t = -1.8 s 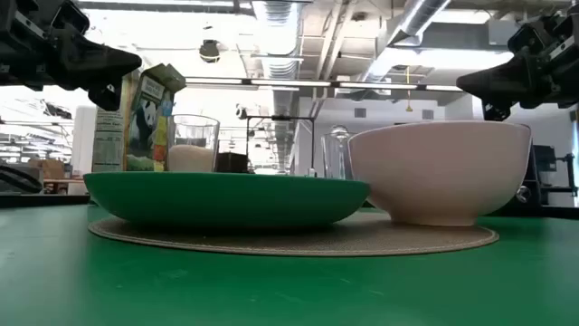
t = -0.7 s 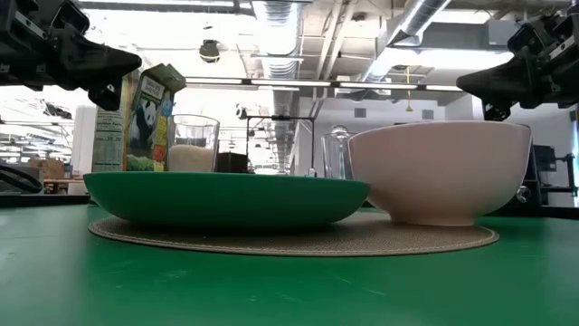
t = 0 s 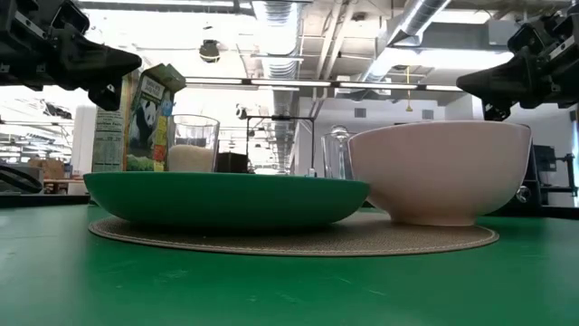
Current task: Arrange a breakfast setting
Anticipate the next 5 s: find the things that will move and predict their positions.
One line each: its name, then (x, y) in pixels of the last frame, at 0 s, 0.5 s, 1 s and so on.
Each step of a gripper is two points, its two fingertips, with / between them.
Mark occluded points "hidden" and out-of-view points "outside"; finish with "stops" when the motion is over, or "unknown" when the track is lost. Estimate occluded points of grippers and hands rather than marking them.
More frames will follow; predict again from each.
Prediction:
robot's left gripper: (138, 64)/(138, 64) (138, 64)/(138, 63) (144, 56)/(144, 55) (148, 52)/(148, 52) outside outside outside (159, 25)/(171, 18) (147, 49)/(160, 47) (143, 64)/(154, 69) (140, 79)/(149, 83)
robot's right gripper: (460, 96)/(457, 100) (460, 96)/(457, 99) (460, 96)/(457, 99) (460, 84)/(458, 88) (466, 58)/(462, 62) (465, 36)/(462, 40) (469, 14)/(466, 18) outside outside outside outside

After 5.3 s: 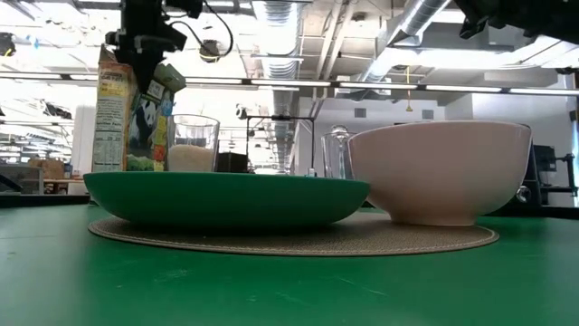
panda cereal box: (132, 134) (125, 135) (127, 135) (131, 134) (157, 105) (157, 80) (158, 91) (152, 112) (143, 124) (141, 132) (142, 133)
robot's left gripper: (133, 90)/(141, 94) (126, 109)/(133, 116) (126, 113)/(128, 115) (128, 111)/(128, 111) (146, 73)/(146, 73) (166, 34)/(166, 34) (162, 50)/(162, 50) (152, 68)/(152, 68) (153, 65)/(153, 65) (148, 91)/(148, 91) (153, 85)/(156, 86)

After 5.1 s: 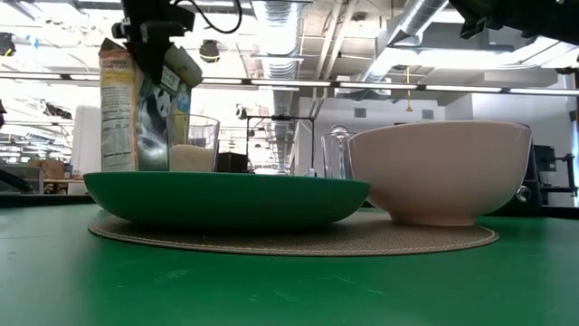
panda cereal box: (143, 133) (144, 132) (144, 132) (142, 132) (143, 133) (144, 134) (155, 118) (171, 91) (197, 59) (233, 27) (263, 8)
robot's left gripper: (154, 83)/(158, 85) (160, 65)/(168, 65) (165, 60)/(175, 60) (170, 59)/(181, 61) (176, 79)/(187, 82) (168, 103)/(174, 111) (165, 111)/(165, 111) (171, 83)/(171, 83) (192, 28)/(192, 28) outside outside
robot's right gripper: outside outside outside outside outside outside outside outside outside (431, 2)/(425, 15) (406, 15)/(405, 35)

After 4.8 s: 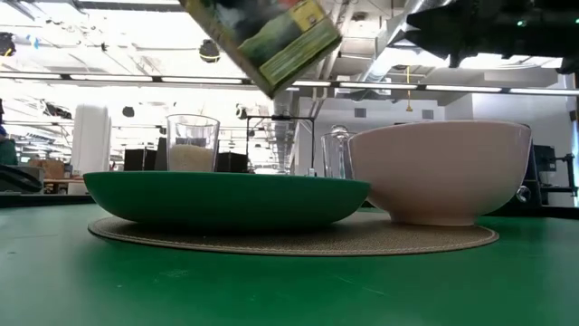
panda cereal box: (253, 13) (277, 1) (294, 0) (296, 0) (295, 0) (305, 0) (324, 0) (332, 0) (347, 0) (398, 0) (437, 0)
robot's right gripper: (407, 27)/(406, 44) (401, 17)/(400, 37) (381, 21)/(382, 44) (363, 23)/(366, 45) (370, 3)/(365, 30) outside/(367, 21) outside/(375, 7) outside/(375, 3) outside outside outside/(491, 10)

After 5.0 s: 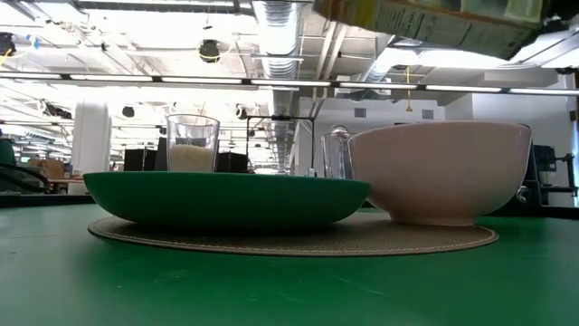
panda cereal box: (437, 0) (469, 0) (498, 0) (507, 25) (509, 37) (506, 43) (505, 48) (511, 50) (512, 48) (517, 28) (517, 24)
robot's right gripper: outside/(491, 10) outside/(528, 1) outside/(550, 16) outside/(573, 52) outside/(574, 55) outside/(569, 57) outside/(565, 58) outside/(565, 49) outside/(570, 47) outside outside/(577, 30)

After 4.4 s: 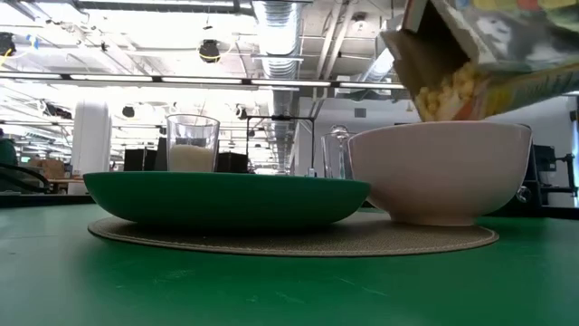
panda cereal box: (518, 29) (517, 25) (516, 21) (516, 18) (516, 12) (516, 8) (516, 2) (513, 1) (508, 13) (502, 34) (498, 51)
robot's left gripper: outside outside outside outside (377, 67)/(391, 53) (405, 58)/(419, 43) (420, 33)/(420, 33) (423, 7)/(423, 7) (421, 8)/(421, 8) (412, 32)/(412, 32) (401, 58)/(401, 58)
robot's right gripper: outside outside/(577, 31) outside/(576, 25) outside/(576, 23) outside/(575, 21) outside/(573, 16) outside/(574, 17) outside/(568, 24) outside/(563, 43) outside/(558, 80) outside/(566, 97)

